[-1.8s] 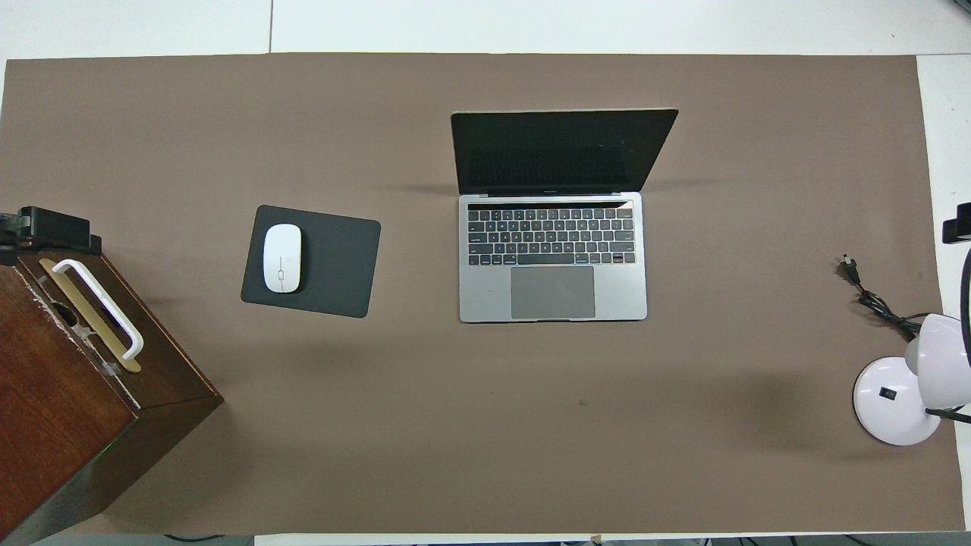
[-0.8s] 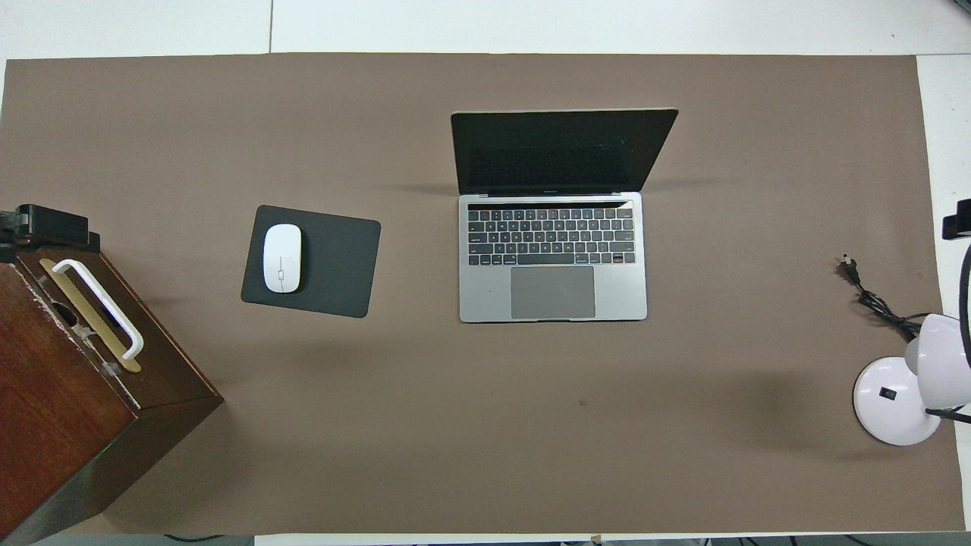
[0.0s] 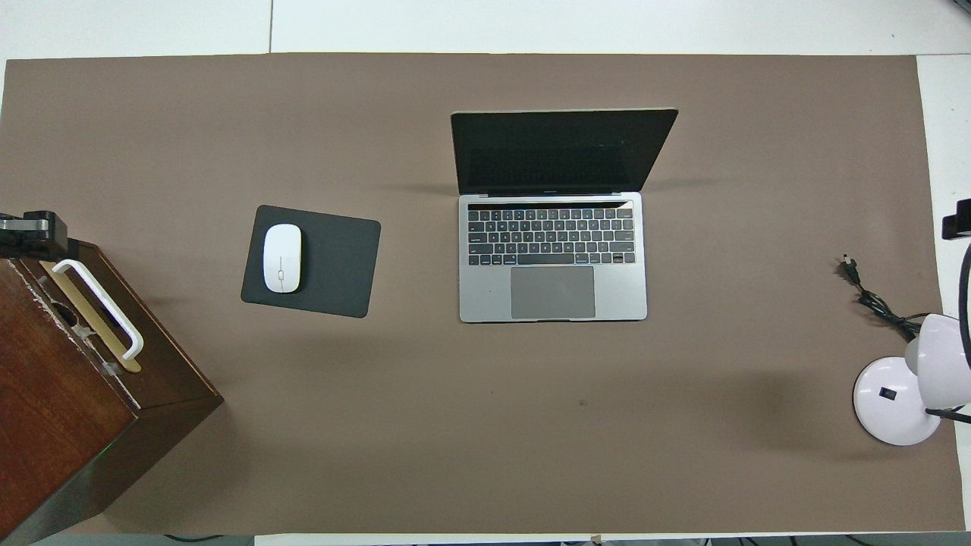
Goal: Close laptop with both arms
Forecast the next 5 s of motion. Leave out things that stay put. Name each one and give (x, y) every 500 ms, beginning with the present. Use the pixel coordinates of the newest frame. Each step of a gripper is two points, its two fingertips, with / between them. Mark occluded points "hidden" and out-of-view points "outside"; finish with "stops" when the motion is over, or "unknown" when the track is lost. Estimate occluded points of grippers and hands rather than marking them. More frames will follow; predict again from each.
robot's left gripper: (61, 250)/(55, 250) (62, 253)/(62, 253) (143, 257)/(143, 257) (251, 267)/(251, 267) (345, 281)/(344, 281) (429, 301)/(428, 301) (464, 306)/(464, 306) (480, 313)/(480, 312) stops
robot's right gripper: outside/(957, 225) outside/(951, 221) outside/(946, 224) outside/(943, 227) outside/(925, 226) outside/(925, 228) outside/(925, 229) outside/(928, 231) stops

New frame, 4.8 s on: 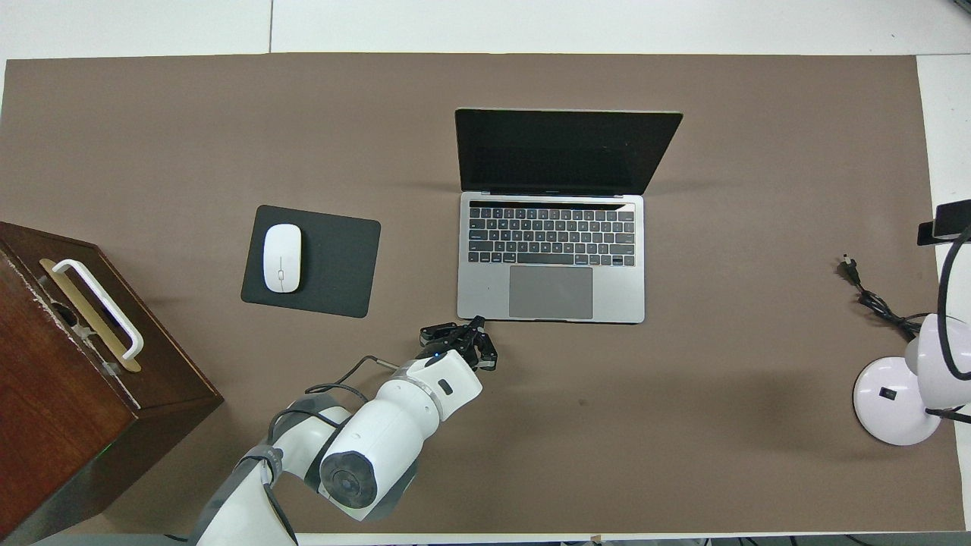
robot's right gripper: outside/(932, 232) outside/(934, 230) outside/(938, 198) (933, 154)/(932, 154) (926, 103)/(902, 101) (933, 60)/(880, 57) (876, 14)/(826, 14) (788, 14)/(781, 13) (693, 16)/(692, 16) (641, 24)/(641, 24) (627, 27)/(626, 27)

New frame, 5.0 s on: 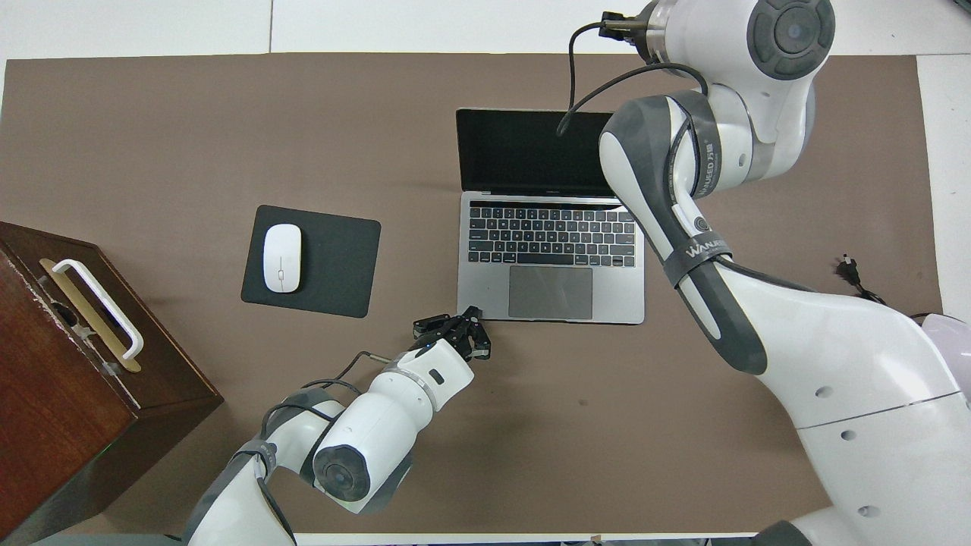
silver laptop: (560, 214) (560, 214) (560, 214) (560, 220) (558, 237) (556, 255) stops
robot's right gripper: (627, 28)/(626, 27) (583, 41)/(582, 41) (548, 73)/(547, 73) (539, 113)/(538, 112) (540, 162)/(540, 162) (541, 205)/(540, 205) (548, 251)/(547, 251) (548, 265)/(547, 265) (580, 226)/(580, 226) (687, 173)/(687, 173) (800, 139)/(765, 140)

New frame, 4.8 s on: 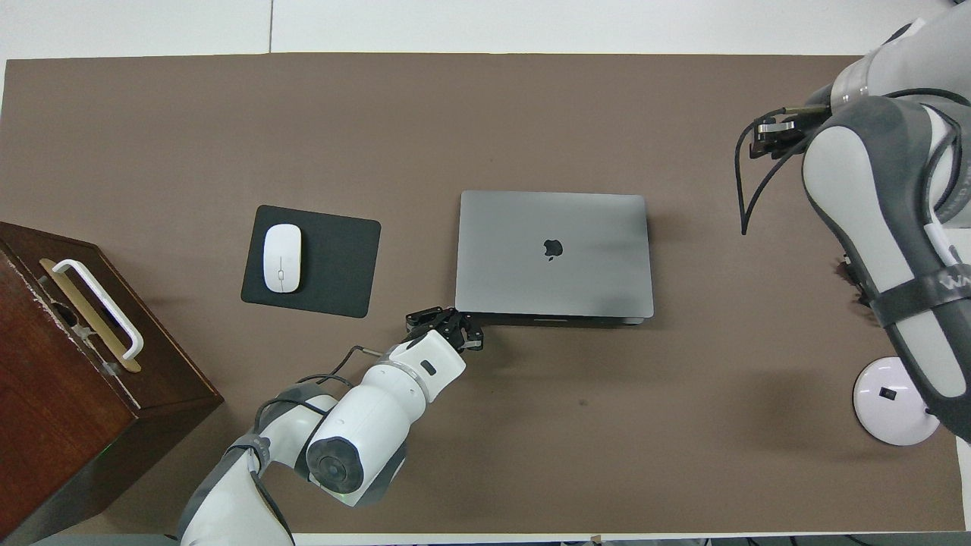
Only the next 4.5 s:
robot's left gripper: (468, 299)/(467, 299) (455, 314)/(454, 314) (424, 333)/(423, 333) (356, 344)/(355, 344) (274, 341)/(258, 340) (191, 315)/(117, 315) (102, 282)/(20, 292) (79, 250)/outside (99, 247)/(19, 259) (87, 249)/(2, 259)
robot's right gripper: (767, 149)/(752, 149) (852, 139)/(782, 142) (877, 167)/(805, 157) (948, 182)/(865, 172) (954, 181)/(868, 175) outside/(884, 209) outside/(888, 231) (962, 256)/(876, 250) stops

